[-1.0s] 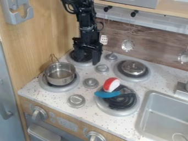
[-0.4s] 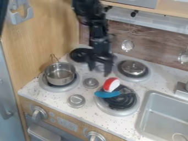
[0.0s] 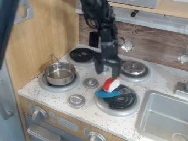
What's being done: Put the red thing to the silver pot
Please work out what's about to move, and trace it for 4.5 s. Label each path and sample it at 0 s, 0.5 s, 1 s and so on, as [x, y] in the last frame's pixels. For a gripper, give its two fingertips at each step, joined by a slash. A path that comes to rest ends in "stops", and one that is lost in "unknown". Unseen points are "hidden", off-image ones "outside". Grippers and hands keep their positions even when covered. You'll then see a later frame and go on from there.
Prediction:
red and white toy sushi: [112, 85] [111, 85] [104, 80] [88, 69] [72, 57] [61, 64] [60, 70] [61, 74] stops
black robot gripper: [99, 73]/[115, 78] [105, 86]/[119, 90] [99, 82]/[111, 86] [83, 70]/[95, 74] [67, 59]/[79, 63] [57, 64]/[68, 68] [55, 71]/[67, 75] [55, 73]/[69, 76] [55, 63]/[70, 69] [68, 59]/[82, 65]

